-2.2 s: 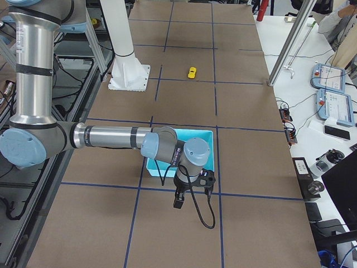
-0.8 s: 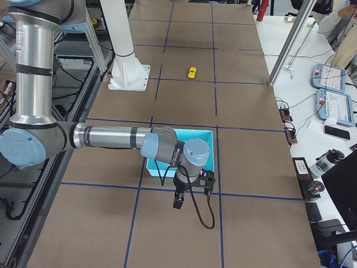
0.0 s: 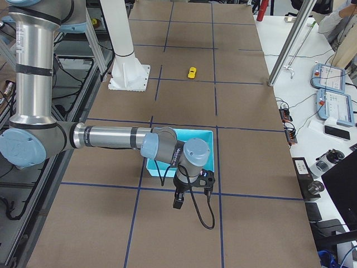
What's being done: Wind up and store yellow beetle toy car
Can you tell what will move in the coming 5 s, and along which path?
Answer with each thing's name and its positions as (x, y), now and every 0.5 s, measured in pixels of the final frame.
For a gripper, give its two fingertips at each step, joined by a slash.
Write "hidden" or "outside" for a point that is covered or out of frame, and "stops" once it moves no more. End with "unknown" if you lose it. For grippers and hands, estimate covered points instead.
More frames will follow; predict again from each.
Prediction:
robot's left gripper: outside outside/(203, 3) (205, 6)/(198, 11) (201, 26)/(190, 27) (196, 41)/(185, 40) (196, 55)/(185, 53) (193, 67)/(181, 65) (193, 70)/(182, 68) (196, 72)/(185, 70) (195, 74)/(184, 72) (193, 75)/(183, 74)

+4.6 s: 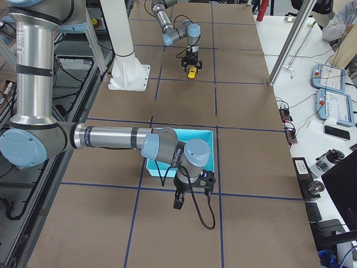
yellow beetle toy car: (192, 73) (193, 71) (193, 70) (194, 69) (194, 69) (193, 69) (193, 69) (193, 68) (193, 67) (194, 65) (194, 62)
robot's left gripper: (195, 74)/(184, 73) (193, 76)/(183, 74) (193, 75)/(188, 74) (195, 72)/(190, 72) (196, 72)/(191, 71) (194, 72)/(189, 71) (194, 72)/(188, 72) (193, 72)/(188, 72) (194, 71)/(188, 71) (194, 69)/(189, 69) (194, 68)/(189, 68)

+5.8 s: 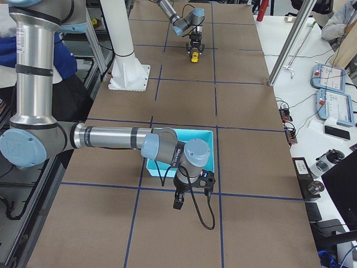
yellow beetle toy car: (195, 56) (190, 85) (185, 115) hidden hidden hidden hidden (182, 128) stops
robot's left gripper: (195, 60)/(188, 59) (199, 56)/(188, 55) (201, 53)/(190, 52) (204, 46)/(194, 45) (207, 34)/(199, 35) (213, 16)/(207, 21) outside/(212, 3) outside outside outside outside
robot's right gripper: (179, 185)/(176, 205) (179, 185)/(175, 205) (179, 185)/(176, 205) (181, 184)/(178, 203) (188, 169)/(187, 189) (194, 142)/(198, 159) (194, 112)/(203, 125) (188, 99)/(199, 110) (184, 89)/(197, 99) (176, 94)/(191, 98) (174, 109)/(189, 111)

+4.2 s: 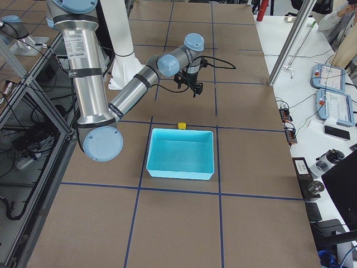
yellow beetle toy car: (182, 128) (182, 128) (182, 128) (182, 128) (182, 128) (183, 128) (183, 127) (183, 124) (182, 127) (180, 132) (178, 136)
robot's right gripper: (180, 89)/(194, 97) (175, 98)/(190, 102) (173, 113)/(188, 115) (176, 122)/(191, 122) (176, 126)/(191, 126) (176, 129)/(190, 129) (179, 130)/(186, 130) (179, 126)/(186, 127) (180, 113)/(188, 114) (176, 119)/(184, 120) (174, 136)/(182, 136)

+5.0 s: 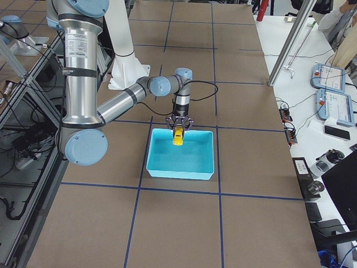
yellow beetle toy car: (178, 136) (181, 144) (181, 149) (181, 154) (180, 156) (179, 156) (177, 156) hidden hidden hidden hidden
robot's right gripper: (174, 136)/(182, 137) (177, 145)/(186, 145) (176, 153)/(184, 155) (177, 156)/(185, 157) (174, 152)/(187, 154) (180, 147)/(196, 150) (189, 156)/(206, 165) (185, 176)/(197, 193) (187, 180)/(183, 201) (188, 183)/(180, 204) (188, 183)/(180, 204)

